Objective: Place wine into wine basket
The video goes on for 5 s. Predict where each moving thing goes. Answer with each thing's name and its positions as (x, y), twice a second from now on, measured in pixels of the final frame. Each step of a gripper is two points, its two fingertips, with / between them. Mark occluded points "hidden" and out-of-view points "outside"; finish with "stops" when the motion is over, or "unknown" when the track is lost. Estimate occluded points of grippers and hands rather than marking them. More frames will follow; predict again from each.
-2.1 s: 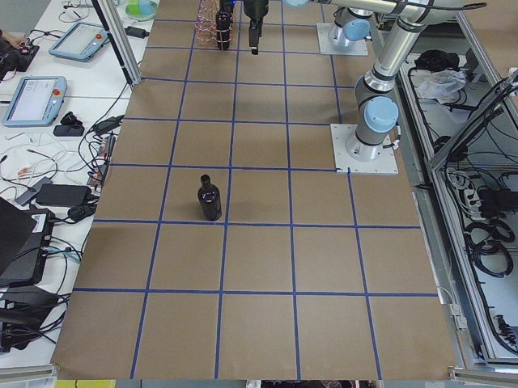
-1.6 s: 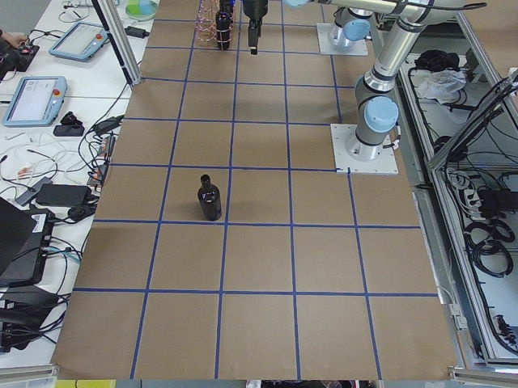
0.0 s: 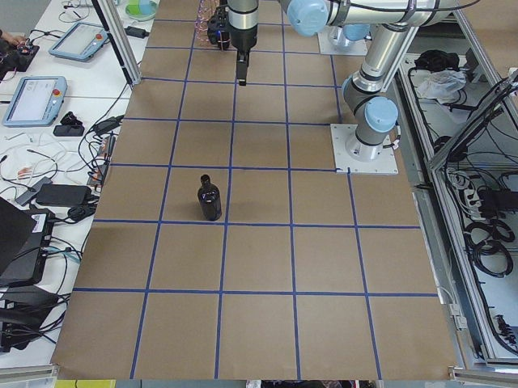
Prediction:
robot's left gripper: (243, 84)/(246, 65) (233, 134)/(238, 113) (212, 167)/(220, 144) (200, 186)/(207, 162) (203, 190)/(208, 166) (208, 194)/(213, 170) (209, 193)/(212, 172) (208, 192)/(211, 177) (205, 191)/(208, 178) (206, 190)/(208, 181) (206, 180)/(208, 172)

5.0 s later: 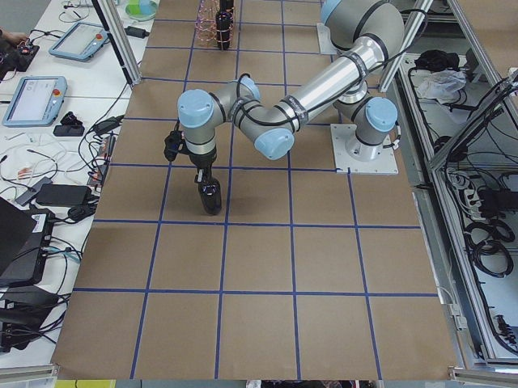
dark wine bottle: (210, 193) (214, 147) (219, 102) (233, 84) (249, 80) (264, 78) (267, 80) (271, 82) stops
robot's left gripper: (206, 183)/(208, 175) (203, 131)/(205, 123) (217, 85)/(217, 79) (239, 62)/(238, 56) (254, 57)/(253, 52) (264, 62)/(264, 57) (269, 64)/(268, 59) (269, 67)/(269, 62) (269, 67)/(268, 58) (255, 51)/(253, 36) (234, 63)/(233, 45)
robot's right gripper: outside outside outside outside outside outside outside outside outside outside (256, 7)/outside

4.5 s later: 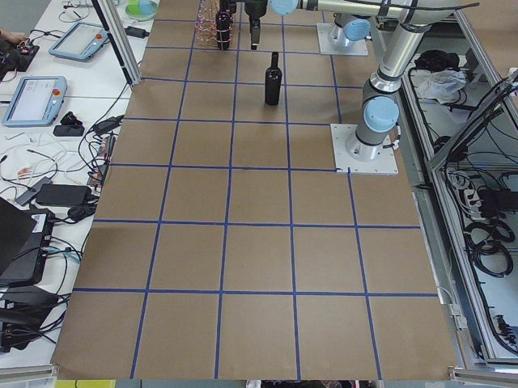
dark wine bottle: (274, 82) (274, 82) (274, 82) (274, 82) (274, 82) (273, 82) (272, 80) (263, 51) (255, 24) (248, 5) hidden
robot's left gripper: (253, 50)/(251, 34) (234, 65)/(232, 47) (233, 75)/(232, 57) (234, 75)/(234, 57) stops
robot's right gripper: outside (256, 10)/outside (259, 41)/(261, 29) (265, 57)/(268, 44) (270, 64)/(273, 52) (273, 65)/(274, 58) (272, 63)/(273, 58) (264, 36)/(264, 32) outside outside outside

